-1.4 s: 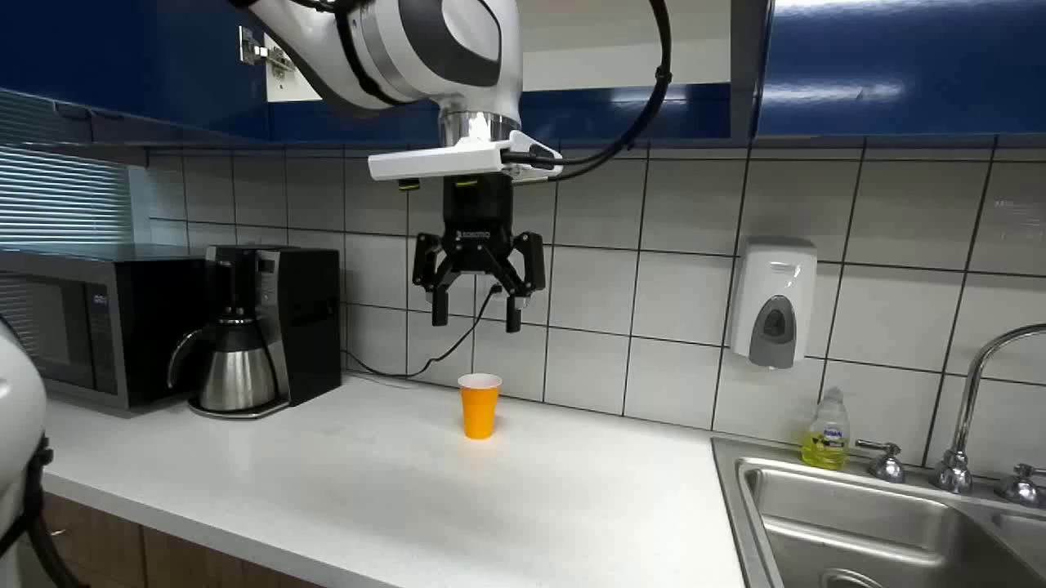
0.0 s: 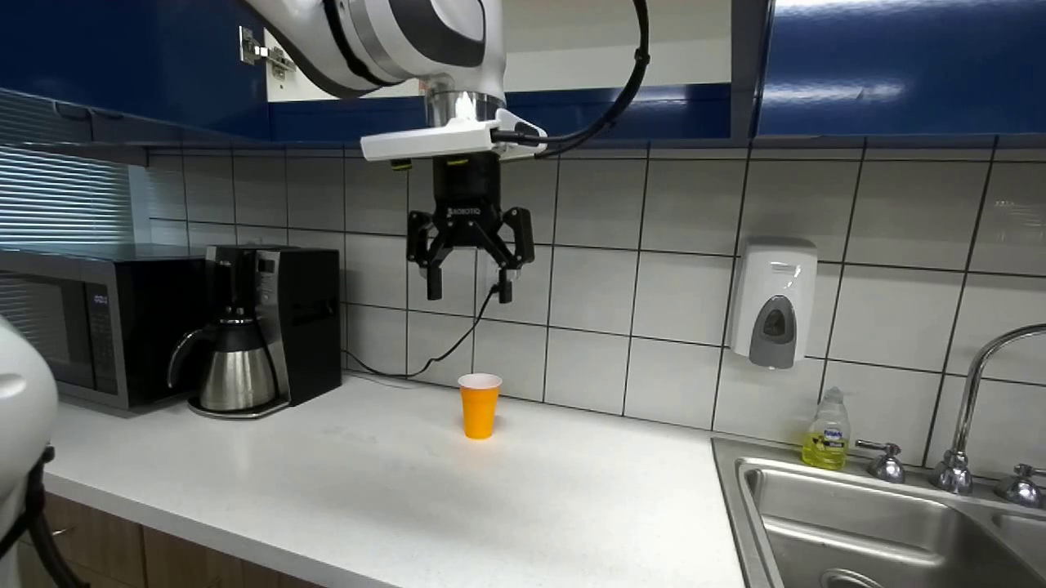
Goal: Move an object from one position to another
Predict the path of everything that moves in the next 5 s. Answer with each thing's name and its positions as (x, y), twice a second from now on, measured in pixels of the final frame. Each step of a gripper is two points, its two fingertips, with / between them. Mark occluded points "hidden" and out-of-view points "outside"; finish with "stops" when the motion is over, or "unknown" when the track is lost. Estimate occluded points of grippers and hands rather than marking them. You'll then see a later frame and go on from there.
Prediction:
gripper: (506, 302)/(439, 301) (501, 251)/(437, 250) (483, 196)/(423, 195) (471, 131)/(409, 132) (461, 78)/(401, 79) (453, 56)/(395, 58) (456, 53)/(402, 54) (455, 64)/(404, 64) (456, 75)/(407, 74) (454, 83)/(408, 81) (454, 85)/(410, 83)

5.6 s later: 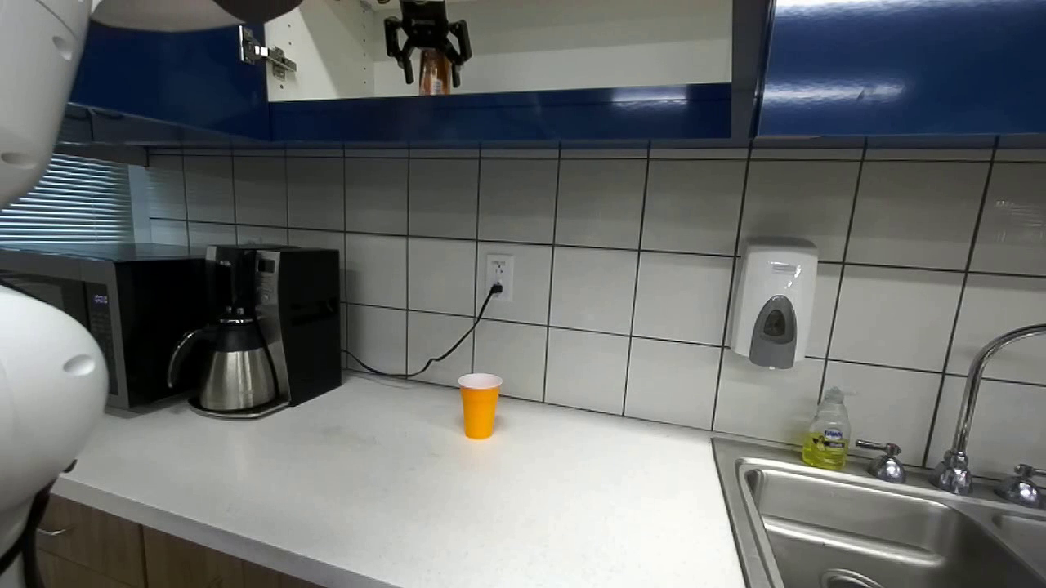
orange soda can: (435, 77) (432, 77) (431, 75) (439, 64) (443, 49) (441, 38) (439, 27) (443, 45) (441, 89) (433, 140) (435, 203)
gripper: (456, 86)/(413, 84) (449, 85)/(420, 84) (449, 86)/(421, 84) (459, 74)/(429, 74) (466, 50)/(436, 50) (462, 39)/(430, 39) (460, 29)/(427, 30) (467, 45)/(430, 45) (465, 102)/(428, 99) (457, 152)/(418, 148) (461, 212)/(424, 207)

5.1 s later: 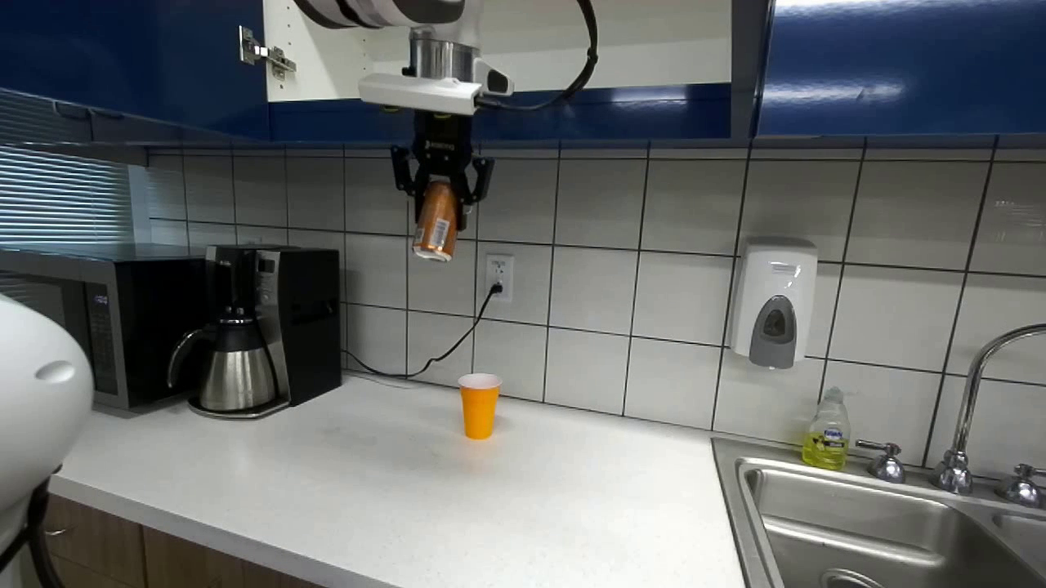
orange soda can: (436, 220) (440, 266) (451, 309) (465, 363) (472, 402) (475, 424) (472, 427) (468, 431) (470, 447) (474, 453) (478, 453)
gripper: (461, 230)/(423, 225) (462, 271)/(425, 266) (473, 316)/(438, 312) (486, 369)/(452, 364) (495, 413)/(461, 407) (494, 431)/(461, 425) (494, 431)/(460, 425) (489, 432)/(456, 427) (488, 450)/(456, 444) (494, 455)/(464, 450) (497, 451)/(467, 446)

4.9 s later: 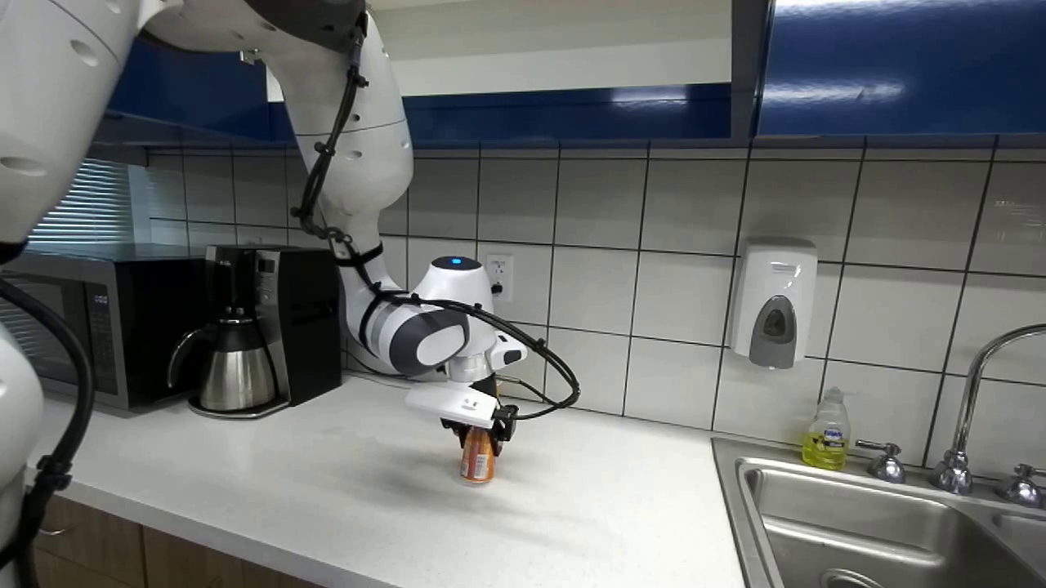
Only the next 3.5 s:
orange soda can: (477, 452) (479, 454) (485, 454) (503, 461) (521, 467) stops
gripper: (497, 451)/(466, 446) (505, 454)/(461, 447) (516, 454)/(470, 445) (524, 456)/(476, 446) (519, 453)/(470, 447) (511, 448)/(460, 442) (499, 446)/(446, 438) (498, 449)/(445, 441)

